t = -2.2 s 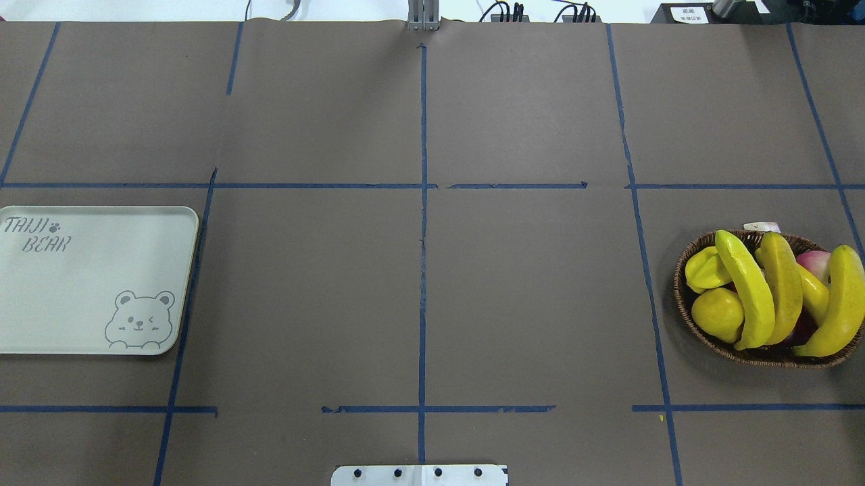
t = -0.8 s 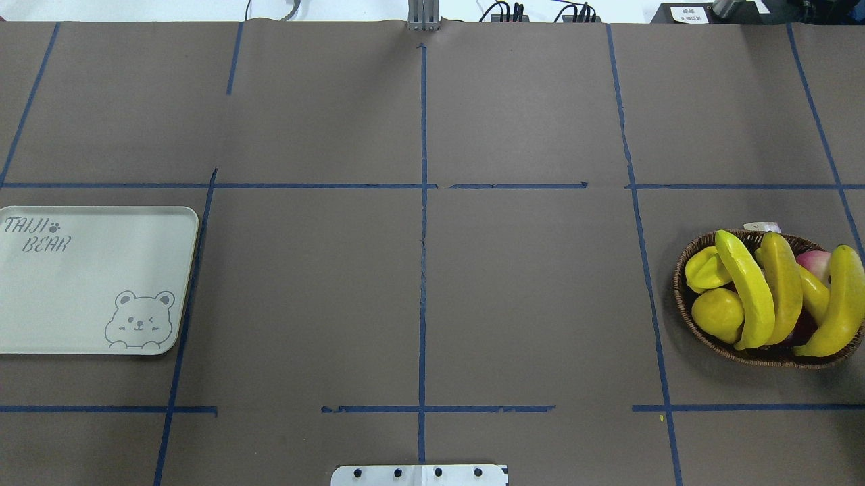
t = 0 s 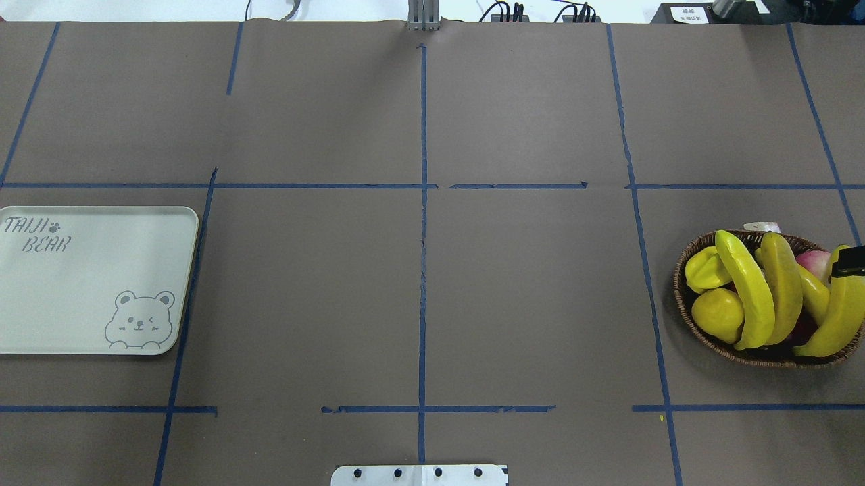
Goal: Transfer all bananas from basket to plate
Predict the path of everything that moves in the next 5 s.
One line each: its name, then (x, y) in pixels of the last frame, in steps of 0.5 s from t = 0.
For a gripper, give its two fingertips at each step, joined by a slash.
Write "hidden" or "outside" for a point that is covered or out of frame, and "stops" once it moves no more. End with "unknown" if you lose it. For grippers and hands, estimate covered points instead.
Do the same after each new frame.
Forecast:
large yellow banana: (841, 305) (841, 305) (841, 305) (841, 305) (840, 304) (833, 295) (818, 284) (738, 264) (634, 256) (549, 258) (504, 261)
robot's left gripper: outside outside outside outside outside outside outside outside outside outside/(30, 191) (153, 192)/(198, 182)
robot's right gripper: (837, 270)/outside (815, 298)/outside (816, 315)/outside (821, 323)/outside (825, 326)/outside (828, 322)/(856, 326) (804, 309)/(832, 312) (727, 286)/(751, 289) (621, 278)/(642, 280) (530, 283)/(552, 286) (479, 287)/(501, 290)

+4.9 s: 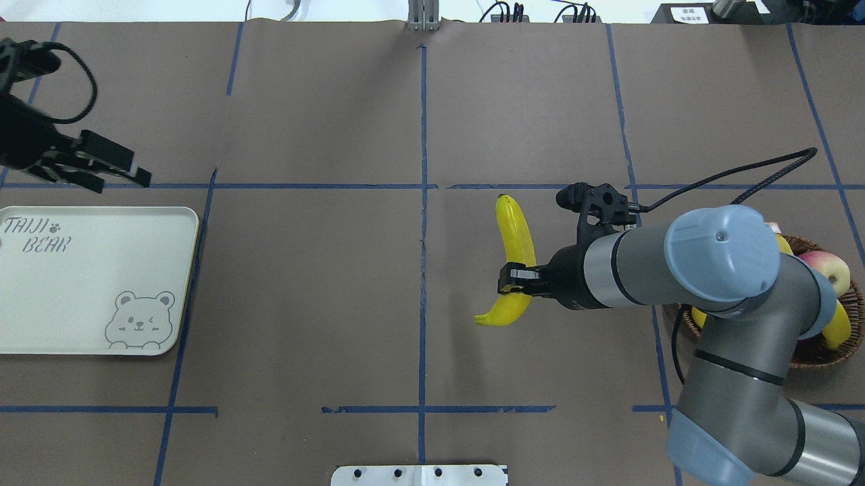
large yellow banana: (515, 262) (463, 258) (431, 259) (401, 261) (379, 263) (373, 266) (373, 267) (371, 267) (362, 265) (320, 257) (256, 249)
robot's left gripper: (122, 190)/(167, 183) (245, 205)/(293, 192) (294, 217)/(343, 201) (326, 228)/(376, 212) (347, 236)/(394, 220) (358, 238)/(396, 225) (369, 237)/(388, 231) (369, 238)/(388, 232) (365, 238)/(384, 231) (327, 230)/(345, 224) (264, 217)/(283, 209)
robot's right gripper: (489, 287)/(511, 290) (449, 285)/(471, 288) (415, 280)/(436, 282) (388, 281)/(410, 284) (366, 288)/(389, 290) (360, 291)/(384, 293) (359, 292)/(383, 294) (356, 290)/(388, 293) (343, 288)/(402, 293) (377, 303)/(436, 307) (435, 307)/(497, 312)

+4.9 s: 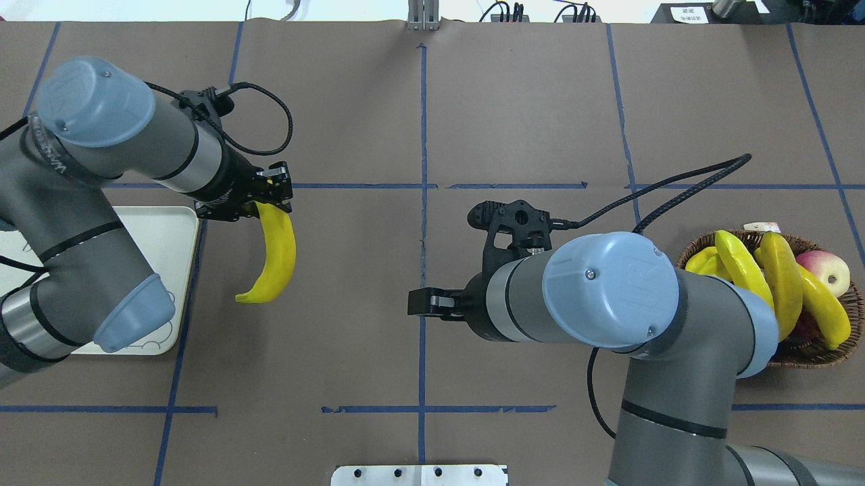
large yellow banana: (274, 247) (190, 254) (88, 252) (26, 246) (9, 246) (6, 268) (2, 279) stops
robot's left gripper: (281, 217)/(300, 209) (192, 224)/(212, 216) (87, 227)/(109, 220) (8, 213)/(31, 207) (1, 218)/(20, 210) outside/(10, 231) outside/(4, 248) outside/(10, 245) outside/(24, 233) outside/(39, 229) outside/(41, 228)
robot's right gripper: (421, 309)/(483, 314) (482, 290)/(545, 294) (556, 262)/(617, 258) (652, 237)/(709, 225) (689, 231)/(745, 217) (693, 232)/(750, 218) (697, 235)/(754, 220) (697, 235)/(754, 220) (707, 241)/(764, 226) (734, 262)/(790, 248) (728, 290)/(785, 276)

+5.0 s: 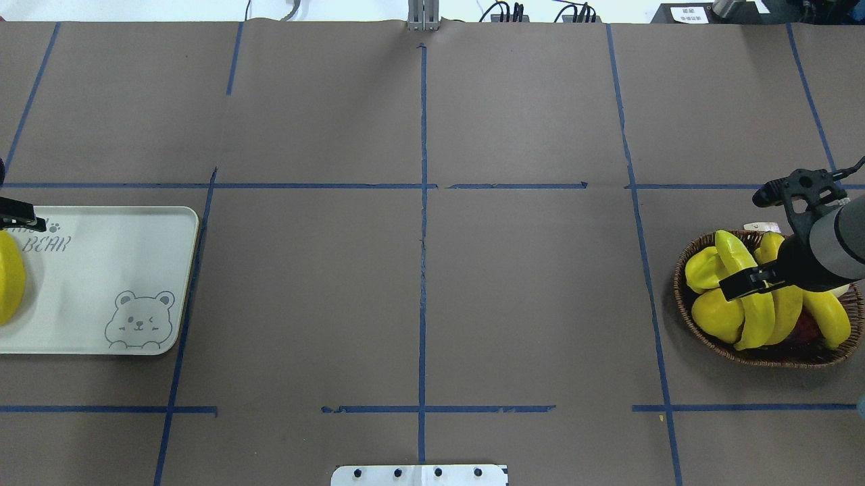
bright yellow banana: (749, 289) (749, 289) (749, 289) (749, 289) (745, 290) (745, 290) (706, 274) (658, 270) (584, 269) (548, 272) (483, 288)
robot's left gripper: outside/(41, 228) outside/(40, 230) outside/(39, 230) outside/(39, 231) outside/(39, 231) outside/(40, 230) (3, 243)/(51, 227) (30, 227)/(75, 214) (105, 211)/(145, 199) (216, 217)/(254, 194) (291, 225)/(331, 199)
robot's right gripper: (728, 292)/(785, 277) (726, 311)/(780, 295) (728, 314)/(777, 300) (731, 313)/(770, 302) (739, 311)/(761, 305) (734, 309)/(755, 303) (685, 291)/(707, 288) (626, 281)/(647, 282) (569, 284)/(586, 287) (516, 292)/(533, 297) (465, 304)/(482, 309)

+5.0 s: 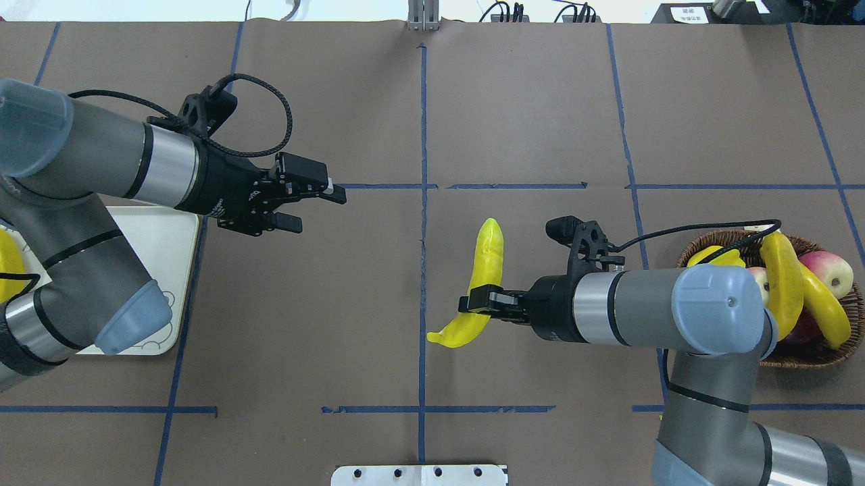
bright yellow banana: (478, 289) (434, 302) (420, 307) (414, 309) (414, 309) (414, 309) (413, 310) (412, 311) (409, 309) (390, 303) (347, 290)
robot's left gripper: (295, 226)/(335, 199) (363, 248)/(405, 222) (395, 260)/(438, 236) (404, 266)/(441, 246) (410, 271)/(442, 255) (415, 272)/(441, 259) (418, 273)/(440, 262) (420, 272)/(438, 263) (418, 272)/(436, 263) (404, 265)/(421, 256) (361, 246)/(379, 236)
robot's right gripper: (461, 305)/(478, 310) (415, 319)/(433, 324) (396, 327)/(415, 331) (393, 328)/(412, 332) (393, 327)/(412, 332) (393, 326)/(412, 331) (393, 326)/(412, 330) (393, 326)/(412, 330) (385, 322)/(427, 332) (390, 322)/(437, 333) (415, 323)/(467, 335)

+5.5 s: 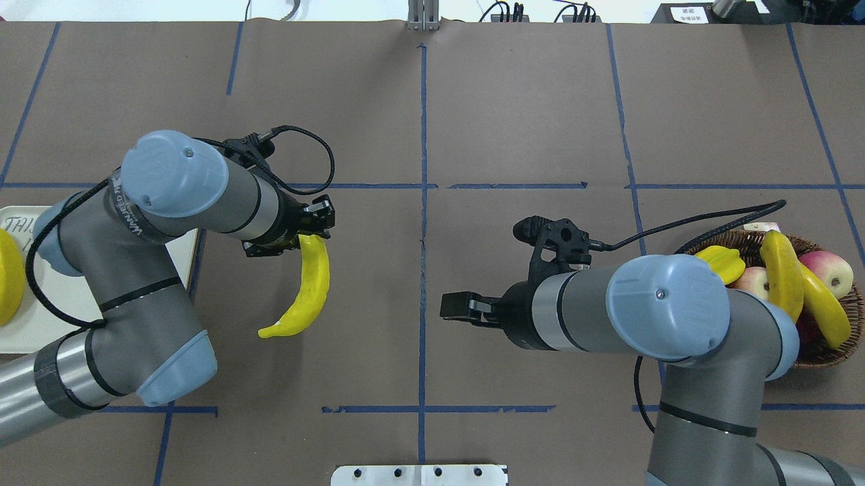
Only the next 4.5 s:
bright yellow banana: (308, 278) (222, 277) (130, 258) (69, 246) (60, 248) (43, 258) (42, 262) (49, 262) stops
robot's left gripper: (296, 246)/(315, 236) (209, 245)/(230, 234) (110, 218)/(131, 205) (44, 211)/(63, 196) (33, 222)/(49, 206) (20, 234)/(34, 218) (10, 238)/(25, 220) (4, 247)/(36, 208) (39, 230)/(73, 189) (95, 257)/(141, 223)
robot's right gripper: (462, 309)/(519, 319) (519, 285)/(578, 286) (585, 256)/(643, 252) (649, 239)/(705, 232) (661, 238)/(717, 230) (661, 238)/(718, 230) (662, 238)/(718, 230) (663, 239)/(720, 231) (666, 240)/(723, 231) (684, 237)/(742, 229)

